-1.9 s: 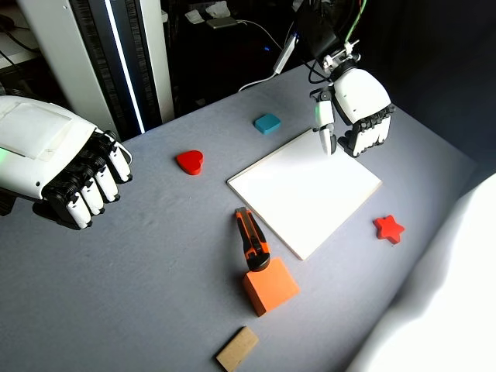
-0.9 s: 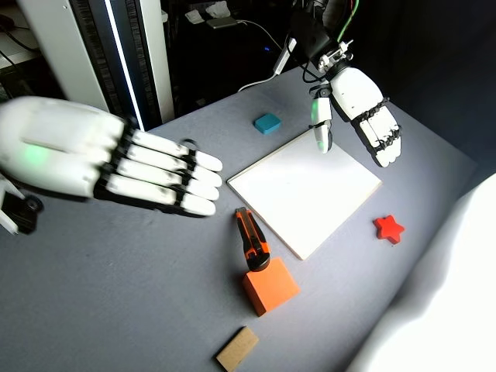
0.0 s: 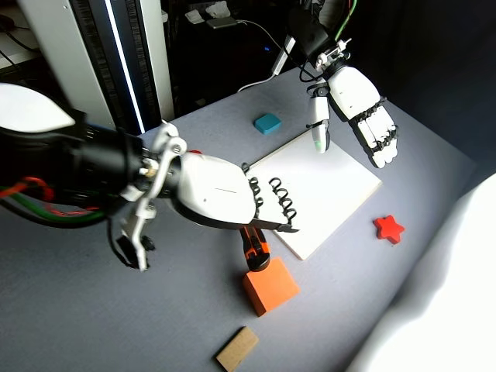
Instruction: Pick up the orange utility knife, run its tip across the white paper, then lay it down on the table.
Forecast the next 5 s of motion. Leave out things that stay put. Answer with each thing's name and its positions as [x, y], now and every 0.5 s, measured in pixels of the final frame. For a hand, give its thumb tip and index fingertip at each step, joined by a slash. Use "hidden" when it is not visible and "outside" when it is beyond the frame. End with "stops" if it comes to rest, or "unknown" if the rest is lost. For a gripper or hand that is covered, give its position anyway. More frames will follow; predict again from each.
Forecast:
orange and black utility knife: [253, 239] [253, 239] [253, 239] [253, 239] [252, 240] [246, 242] [248, 223] [261, 211] [283, 179] [296, 161] [297, 158]
orange cube: [270, 287] [270, 287] [270, 287] [270, 287] [268, 288] [255, 296] [250, 299] stops
left robot hand: [246, 182]/[292, 199] [245, 209]/[295, 212] [244, 220]/[295, 218] [243, 228]/[294, 226] [243, 231]/[282, 229] [242, 233]/[260, 232] [247, 218]/[258, 213] [255, 228]/[268, 211] [289, 204]/[295, 184] [310, 186]/[313, 166] [311, 180]/[315, 162]
right robot hand: [321, 152]/[378, 167] [321, 152]/[379, 166] [319, 153]/[375, 167] [310, 155]/[366, 171] [307, 155]/[362, 173] [306, 156]/[361, 174] [312, 156]/[367, 174] [343, 150]/[400, 161] [357, 148]/[413, 156] stops

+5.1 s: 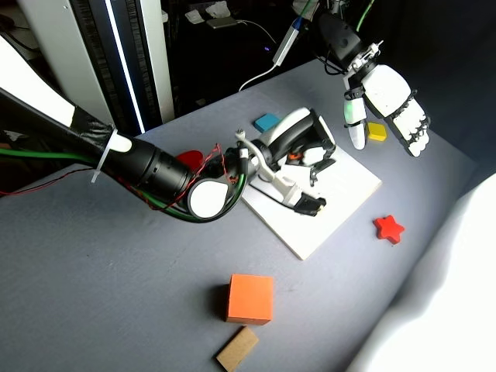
orange and black utility knife: [296, 158] [285, 165] [275, 172] [273, 179] [265, 228] hidden hidden [239, 234] stops
left robot hand: [311, 180]/[314, 162] [300, 187]/[304, 169] [291, 196]/[295, 176] [285, 202]/[290, 185] [255, 255]/[263, 238] [217, 261]/[229, 248] [208, 244]/[224, 238] [210, 215]/[249, 229] [215, 188]/[270, 214] [178, 176]/[206, 203] [141, 164]/[143, 192]
right robot hand: [360, 149]/[415, 156] [357, 150]/[413, 157] [358, 150]/[413, 158] [356, 151]/[411, 161] [336, 162]/[392, 177] [290, 171]/[343, 199] [279, 168]/[331, 197] [281, 168]/[332, 196] [282, 168]/[332, 196] [280, 165]/[318, 184] [278, 163]/[304, 173]

